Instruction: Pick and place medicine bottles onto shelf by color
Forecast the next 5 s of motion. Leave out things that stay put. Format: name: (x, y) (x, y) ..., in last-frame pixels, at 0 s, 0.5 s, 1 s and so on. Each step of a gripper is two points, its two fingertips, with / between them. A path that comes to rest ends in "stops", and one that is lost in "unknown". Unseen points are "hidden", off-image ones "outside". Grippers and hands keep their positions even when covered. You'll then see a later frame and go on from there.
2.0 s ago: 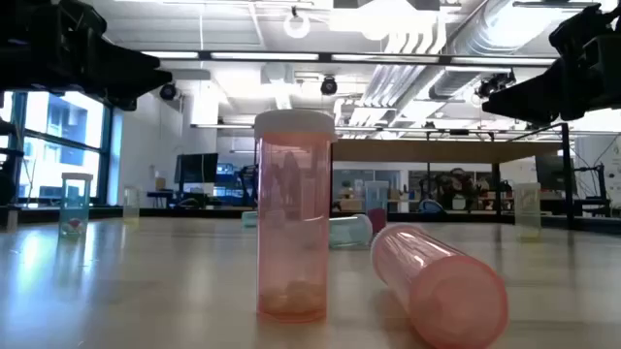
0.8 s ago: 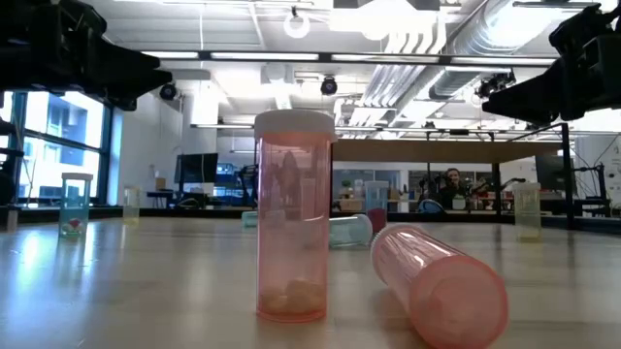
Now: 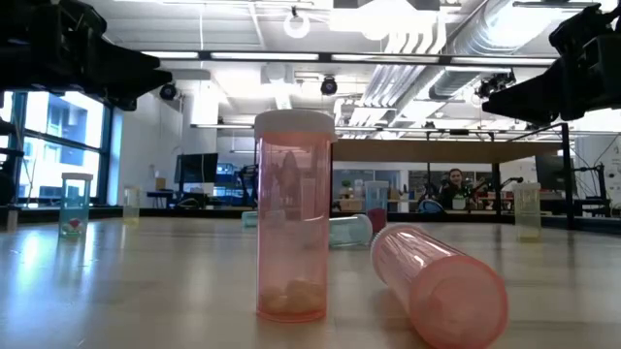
robot's left gripper: (172, 77)/(162, 65) (172, 77)/(162, 65) (172, 77)/(162, 65) (173, 63)/(163, 49) (186, 38)/(185, 28) (233, 97)/(237, 93) (251, 131)/(256, 129) (265, 162)/(272, 160) (262, 178)/(270, 178) (267, 188)/(276, 187) (265, 195)/(274, 195)

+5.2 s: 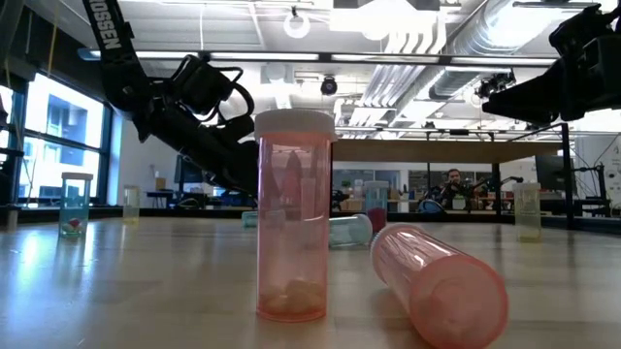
blue pill bottle: (276, 204) (284, 151) (293, 99) (321, 87) (351, 104) (347, 127) (347, 134) stops
robot's left gripper: (267, 194)/(274, 194) (271, 188)/(276, 188) (284, 103)/(290, 103) (325, 50)/(331, 49) (351, 98)/(357, 97) (346, 115)/(352, 114) (346, 126)/(352, 125) (344, 127)/(353, 126) (347, 107)/(358, 104) (329, 50)/(338, 44) (330, 83)/(339, 79)

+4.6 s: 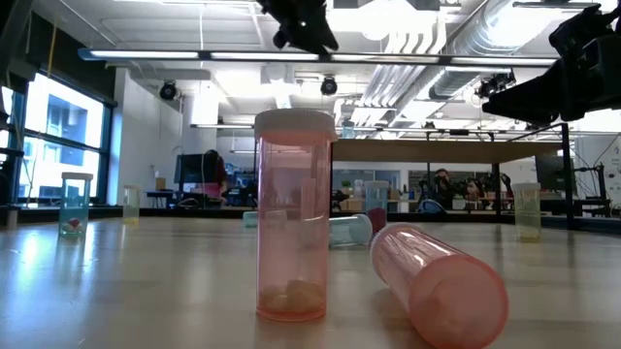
robot's left gripper: (327, 53)/(336, 47) (327, 92)/(336, 87) (325, 94)/(332, 87) (326, 90)/(332, 79) (328, 82)/(332, 69) (323, 93)/(330, 85) stops
robot's right gripper: (487, 102)/(481, 108) (487, 102)/(481, 108) (488, 102)/(481, 109) (488, 103)/(481, 109) (487, 103)/(481, 110) (486, 60)/(479, 69) (501, 82)/(496, 92) (511, 120)/(503, 129) (521, 166)/(513, 169) (525, 175)/(516, 178) (522, 192)/(513, 193)

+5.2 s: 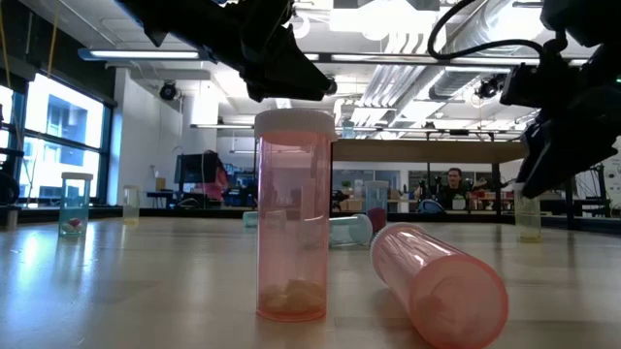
yellow pill bottle: (527, 211) (523, 207) (481, 178) (428, 115) (430, 91) (459, 115) (480, 124) (481, 127) (482, 131) stops
robot's right gripper: (519, 196)/(510, 196) (519, 197)/(514, 197) (476, 166)/(475, 169) (412, 89)/(415, 92) (426, 75)/(432, 75) (454, 108)/(462, 108) (473, 117)/(482, 117) (474, 128)/(483, 127) (474, 133)/(483, 131) stops

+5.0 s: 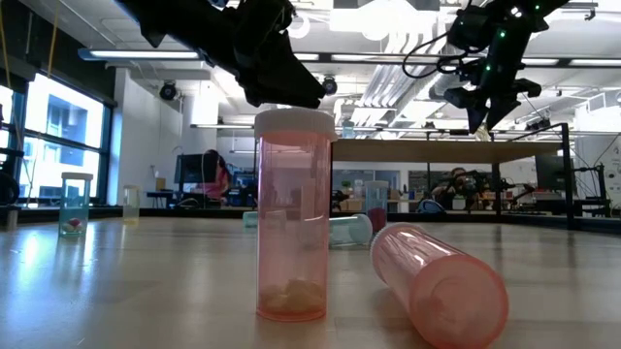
robot's left gripper: (319, 104)/(324, 95) (319, 104)/(324, 95) (319, 104)/(324, 95) (316, 108)/(321, 100) (315, 111)/(315, 100) (311, 129)/(309, 121) (314, 159)/(316, 156) (316, 176)/(320, 173) (322, 201)/(326, 201) (323, 194)/(327, 192) (324, 194)/(326, 193)
robot's right gripper: (472, 134)/(486, 132) (472, 132)/(485, 130) (470, 130)/(484, 128) (466, 115)/(479, 113) (459, 92)/(470, 93) (455, 86)/(465, 89) (454, 84)/(463, 86) (454, 84)/(463, 86) (454, 84)/(463, 86) (452, 88)/(462, 90) (450, 95)/(459, 96)

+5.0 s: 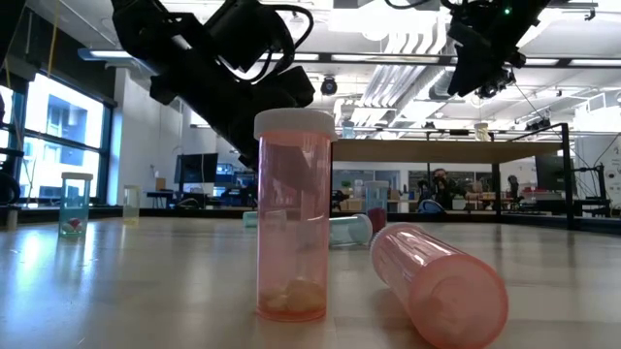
pink pill bottle: (311, 207) (327, 193) (371, 106) (367, 60) (357, 26) (376, 59) (375, 83) (399, 56) (419, 33) (428, 22) (429, 20)
robot's left gripper: (324, 194)/(326, 193) (336, 180)/(338, 178) (377, 96)/(381, 93) (368, 31)/(373, 30) (355, 14)/(360, 11) (375, 53)/(381, 50) (376, 75)/(379, 74) (403, 44)/(403, 41) (422, 17)/(423, 13) (427, 7)/(428, 3) (429, 4)/(430, 0)
robot's right gripper: (450, 95)/(459, 96) (459, 92)/(467, 93) (466, 77)/(474, 80) (467, 76)/(475, 79) (467, 76)/(476, 79) (467, 76)/(476, 79) (445, 56)/(451, 63) (429, 45)/(428, 51) (434, 31)/(428, 37) (428, 22)/(423, 29) (427, 23)/(425, 27)

